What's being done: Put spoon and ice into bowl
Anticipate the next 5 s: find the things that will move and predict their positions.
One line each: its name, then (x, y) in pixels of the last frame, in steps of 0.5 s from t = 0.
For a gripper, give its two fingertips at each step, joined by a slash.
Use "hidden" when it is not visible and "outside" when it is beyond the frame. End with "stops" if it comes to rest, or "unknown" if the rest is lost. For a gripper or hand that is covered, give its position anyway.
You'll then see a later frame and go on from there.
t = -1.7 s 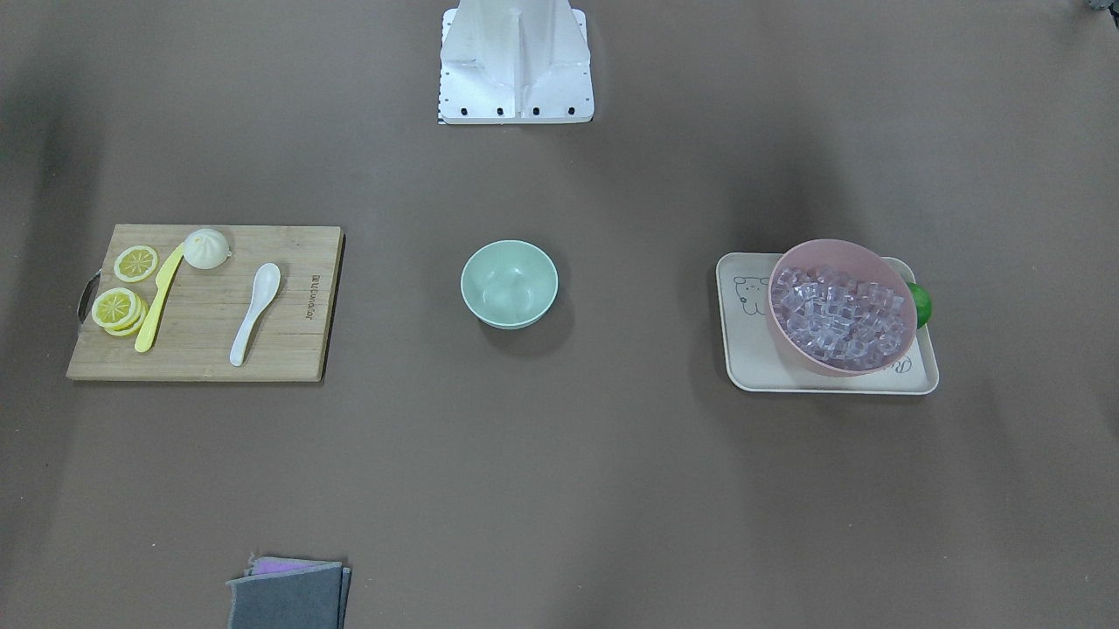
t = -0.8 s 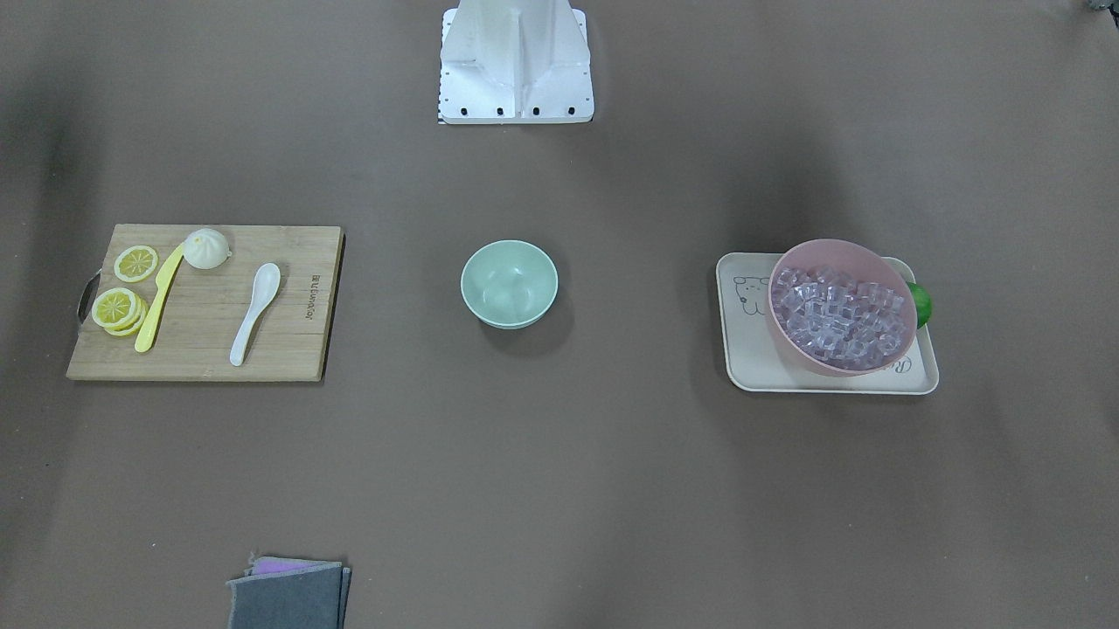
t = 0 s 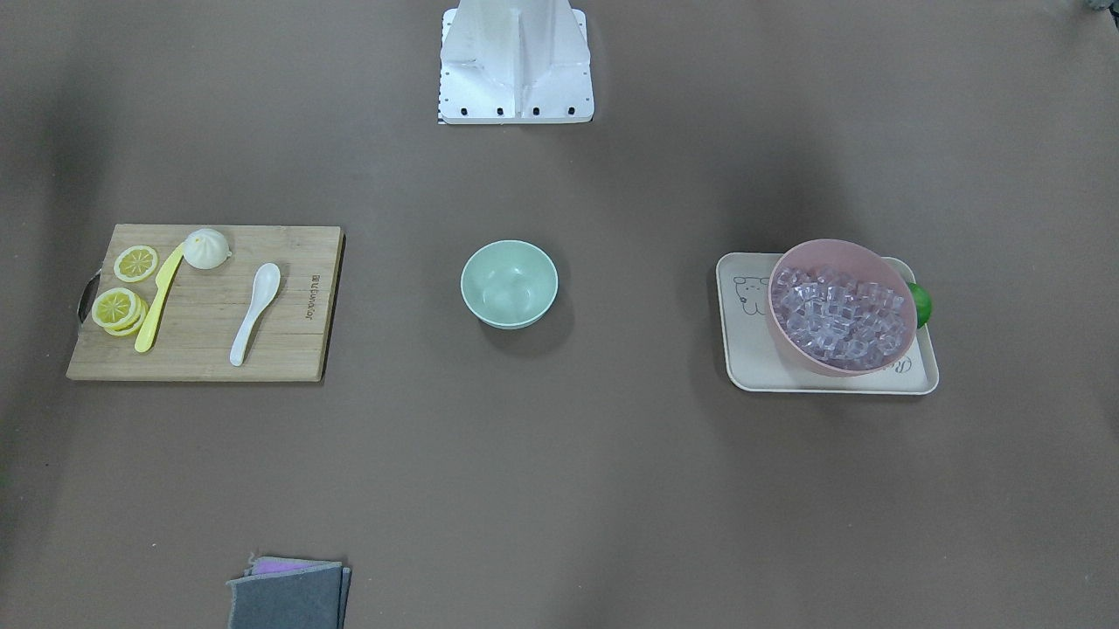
robot's left gripper: outside outside outside (1091, 287)/(1027, 268) (953, 280)/(897, 266) (886, 286)/(830, 277) (862, 292)/(807, 286) (859, 295)/(806, 290) (856, 295)/(802, 290) stops
robot's right gripper: outside outside outside (29, 234)/outside (155, 257)/(83, 265) (183, 260)/(111, 267) stops

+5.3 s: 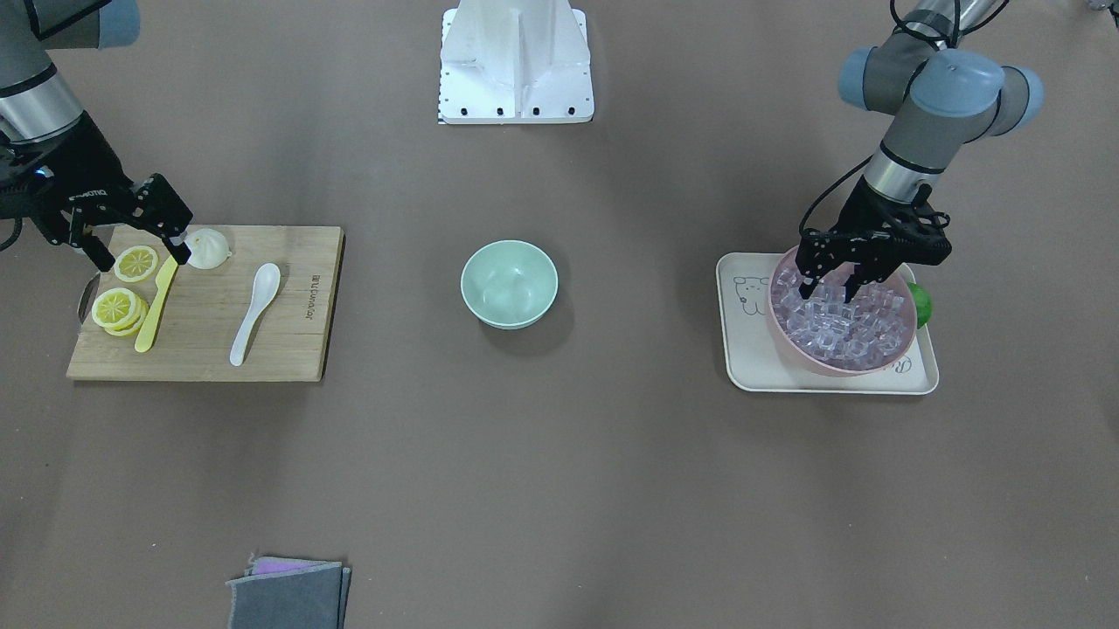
clear ice cube: (820, 294) (819, 291) (801, 279) (724, 282) (610, 302) (572, 297) (535, 291) (500, 287) stops
clear ice cube: (836, 294) (833, 291) (815, 279) (739, 282) (626, 302) (592, 298) (558, 294) (526, 290) stops
robot's left gripper: (843, 299)/(803, 295) (835, 300)/(807, 297) (827, 288)/(800, 283) (762, 286)/(734, 278) (623, 311)/(595, 304) (551, 298)/(523, 292) (546, 289)/(505, 280) (590, 277)/(532, 259) (865, 309)/(801, 288) (1054, 302)/(981, 281) (1063, 301)/(991, 281)
robot's right gripper: (184, 261)/(113, 268) (185, 261)/(114, 268) (184, 264)/(112, 270) (186, 264)/(114, 271) (195, 265)/(123, 273) (205, 267)/(133, 275) (209, 266)/(138, 275) (215, 271)/(144, 279) (246, 302)/(179, 302) (264, 326)/(204, 322) (268, 325)/(227, 321)

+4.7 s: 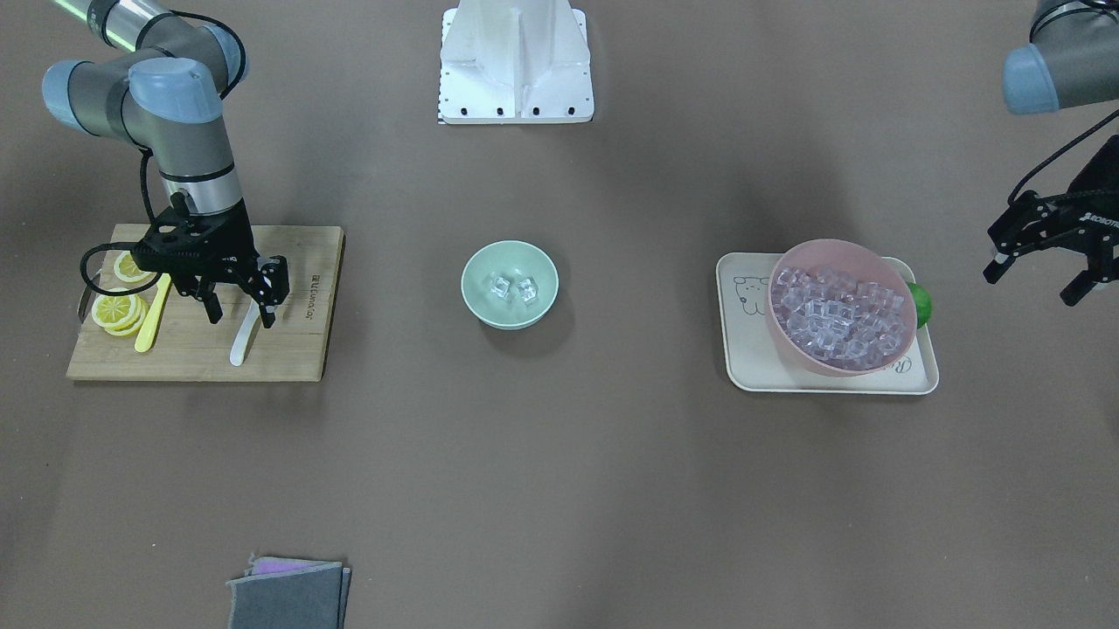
white spoon: (257, 309) (260, 311) (263, 312) (283, 311) (363, 304) (442, 296) (491, 292) (500, 294) stops
robot's left gripper: (1062, 301)/(990, 281) (1063, 301)/(991, 281) (1062, 302)/(990, 281) (1061, 305)/(989, 285) (1060, 307)/(988, 287) (1061, 310)/(989, 291) (1061, 313)/(990, 295) (1061, 314)/(991, 296) (1061, 312)/(991, 294) outside/(1049, 278) outside
robot's right gripper: (269, 326)/(219, 321) (266, 326)/(228, 322) (266, 328)/(240, 324) (285, 326)/(273, 325) (360, 324)/(349, 321) (462, 301)/(452, 296) (492, 301)/(482, 296) (498, 302)/(471, 290) (472, 311)/(411, 291) (319, 308)/(240, 300) (113, 295)/(17, 307)

